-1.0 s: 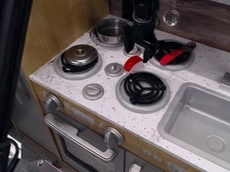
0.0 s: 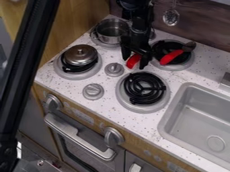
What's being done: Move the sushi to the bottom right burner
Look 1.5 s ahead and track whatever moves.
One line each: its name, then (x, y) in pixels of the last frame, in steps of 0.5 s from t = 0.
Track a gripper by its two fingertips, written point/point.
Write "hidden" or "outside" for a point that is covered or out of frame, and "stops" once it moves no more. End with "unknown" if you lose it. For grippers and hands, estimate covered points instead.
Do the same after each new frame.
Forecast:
red and white sushi: (134, 62) (134, 63) (135, 66) (137, 83)
black robot gripper: (125, 60)/(141, 69) (127, 63)/(139, 69) (128, 64)/(139, 71) (130, 83)/(144, 90)

